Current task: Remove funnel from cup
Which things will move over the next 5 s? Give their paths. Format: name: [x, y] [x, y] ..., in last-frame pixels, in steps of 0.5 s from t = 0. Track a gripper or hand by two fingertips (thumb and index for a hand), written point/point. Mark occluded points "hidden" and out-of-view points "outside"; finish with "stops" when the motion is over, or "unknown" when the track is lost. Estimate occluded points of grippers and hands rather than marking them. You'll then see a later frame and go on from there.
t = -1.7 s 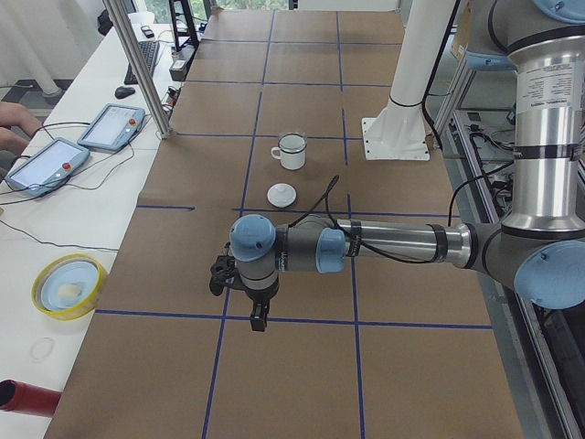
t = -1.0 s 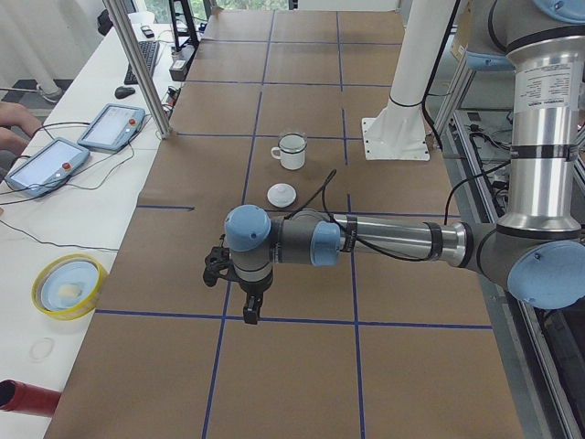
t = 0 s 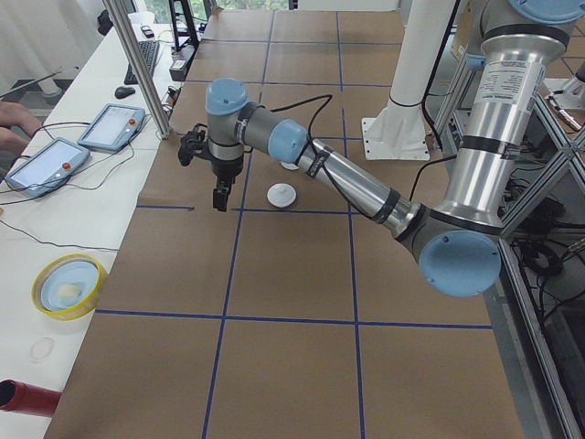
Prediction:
clear glass funnel: hidden hidden hidden [292, 143] [292, 143] [292, 143] [292, 143] [293, 143] [293, 143] [291, 135] [287, 123]
hand on the left: outside outside outside outside [31, 102]/[37, 111] [48, 102]/[54, 108] stops
hand on the right: outside outside outside [27, 98]/[36, 101] [39, 98]/[46, 102] [43, 97]/[48, 101] [48, 96]/[53, 101] [46, 97]/[52, 101] stops
robot's left gripper: [223, 210]/[232, 184] [244, 158]/[248, 136] [269, 135]/[269, 115] [280, 128]/[279, 110] [283, 127]/[282, 112] [290, 133]/[290, 121] [296, 136]/[295, 128] [295, 138]/[294, 131] [294, 136]/[294, 132] [295, 135]/[295, 134] [298, 124]/[298, 124]

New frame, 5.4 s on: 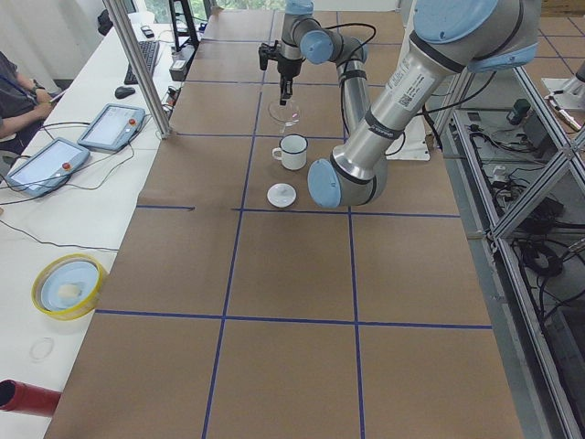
clear glass funnel: [284, 113] [263, 129] [241, 144] [220, 159] [220, 167] [221, 175] stops
robot's left gripper: [283, 106]/[283, 106] [254, 101]/[254, 100] [224, 119]/[224, 118] [210, 146]/[210, 145] [214, 157]/[213, 156] [215, 162]/[215, 161] [218, 169]/[213, 160] [224, 170]/[213, 149] [239, 171]/[232, 149] [256, 182]/[253, 159] [266, 187]/[266, 167]

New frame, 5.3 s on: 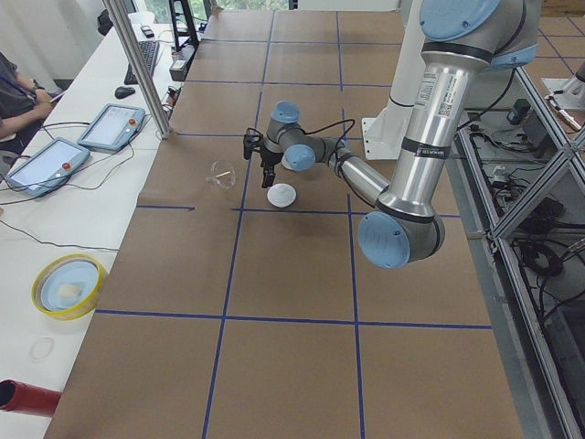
round white lid: [282, 195] [282, 195] [282, 195] [282, 195] [282, 195] [282, 195] [284, 182] [286, 169] [289, 156] [291, 143] [293, 137]
robot's left gripper: [264, 188]/[264, 169] [263, 193]/[264, 175] [271, 196]/[272, 178] [276, 197]/[276, 181] [280, 198]/[280, 184] [282, 197]/[282, 185] [283, 194]/[283, 187] [286, 180]/[286, 173] [292, 150]/[291, 143] [294, 137]/[293, 130] [296, 135]/[295, 130]

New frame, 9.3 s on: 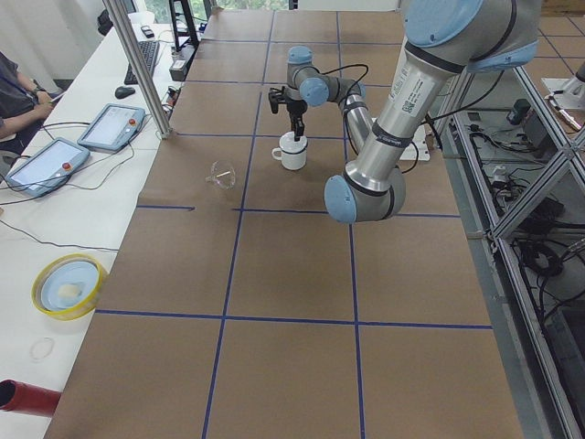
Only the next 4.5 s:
hand on the left: [48, 102]/[54, 108] [48, 102]/[54, 108] [48, 103]/[54, 108] [48, 103]/[53, 109] [42, 99]/[48, 105] [34, 92]/[41, 100] [36, 88]/[44, 94] [39, 89]/[48, 95] [43, 94]/[51, 99] [48, 99]/[54, 103]
robot's left gripper: [297, 141]/[295, 134] [297, 142]/[293, 126] [284, 134]/[281, 117] [253, 141]/[257, 123] [216, 206]/[228, 184] [207, 296]/[223, 268] [246, 339]/[256, 306] [262, 338]/[269, 304] stops

